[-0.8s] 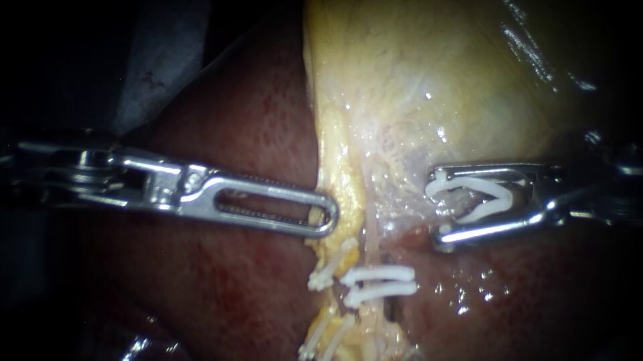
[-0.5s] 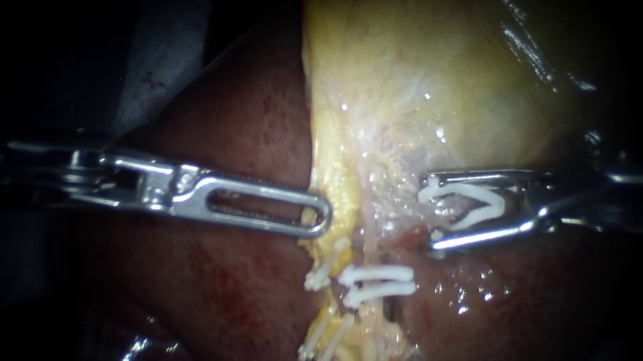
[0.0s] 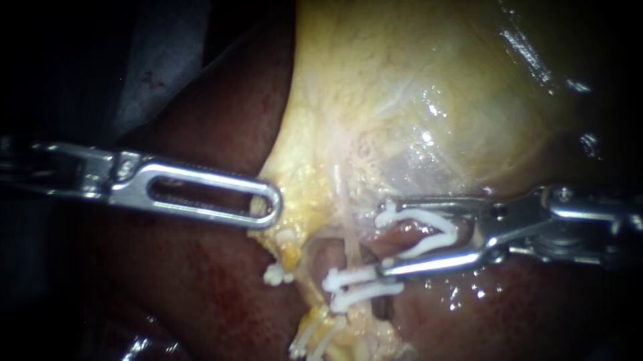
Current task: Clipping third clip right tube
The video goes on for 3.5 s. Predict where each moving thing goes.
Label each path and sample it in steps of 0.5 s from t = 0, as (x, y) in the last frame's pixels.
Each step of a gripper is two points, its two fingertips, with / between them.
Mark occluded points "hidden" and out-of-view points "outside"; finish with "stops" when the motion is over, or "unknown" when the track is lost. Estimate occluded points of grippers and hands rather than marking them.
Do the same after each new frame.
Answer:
white surgical clip: (419, 231) (392, 235) (366, 239) (354, 238) (353, 233) (344, 240) (335, 244) (332, 237)
yellow gallbladder neck tissue: (299, 187) (296, 190) (291, 193) (285, 191) (281, 187) (277, 181) (274, 177) (274, 177)
left gripper: (280, 207)/(271, 206) (279, 212)/(270, 209) (278, 215)/(269, 212) (275, 211)/(266, 208) (271, 206)/(262, 204) (263, 196)/(254, 195) (258, 189)/(249, 188) (258, 188)/(249, 187)
right gripper: (379, 205)/(382, 270) (352, 208)/(352, 270) (329, 213)/(327, 272) (319, 214)/(314, 270) (318, 207)/(315, 264) (306, 216)/(304, 272) (297, 222)/(294, 276) (297, 217)/(292, 265)

